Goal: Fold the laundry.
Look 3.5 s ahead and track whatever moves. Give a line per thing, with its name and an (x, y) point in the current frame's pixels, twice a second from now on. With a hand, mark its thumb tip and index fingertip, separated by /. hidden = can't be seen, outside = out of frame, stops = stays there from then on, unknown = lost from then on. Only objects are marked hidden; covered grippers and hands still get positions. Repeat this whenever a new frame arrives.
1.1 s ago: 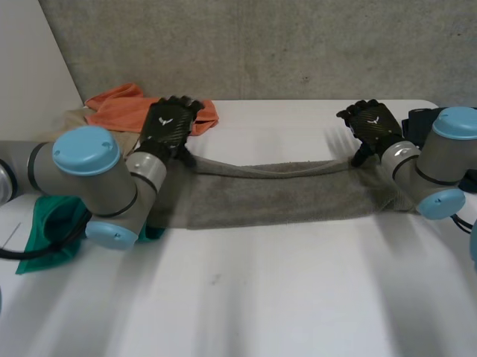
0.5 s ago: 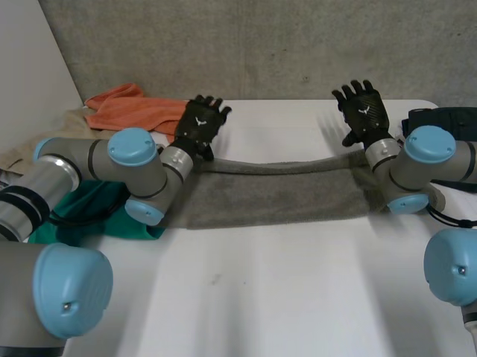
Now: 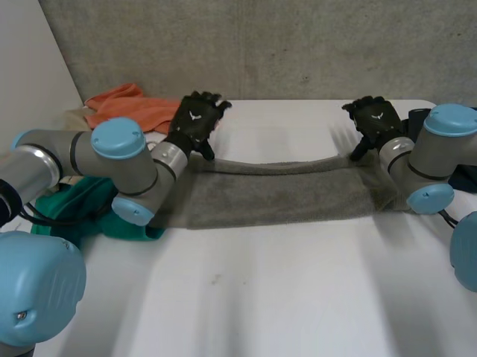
gray towel: (294, 190) (294, 188) (294, 187) (291, 189) (285, 193) (279, 198) (282, 198) (288, 197)
left robot hand: (211, 158)/(230, 105) (207, 154)/(227, 104) (204, 153)/(221, 94) (207, 182)/(225, 117) (198, 180)/(214, 113) (189, 177)/(203, 108) (198, 195)/(216, 128) (209, 213)/(231, 149)
right robot hand: (353, 158)/(344, 108) (352, 156)/(342, 104) (388, 171)/(376, 121) (399, 212)/(379, 166) (343, 207)/(312, 159) (288, 202)/(245, 152) (318, 192)/(288, 151) (359, 183)/(345, 150)

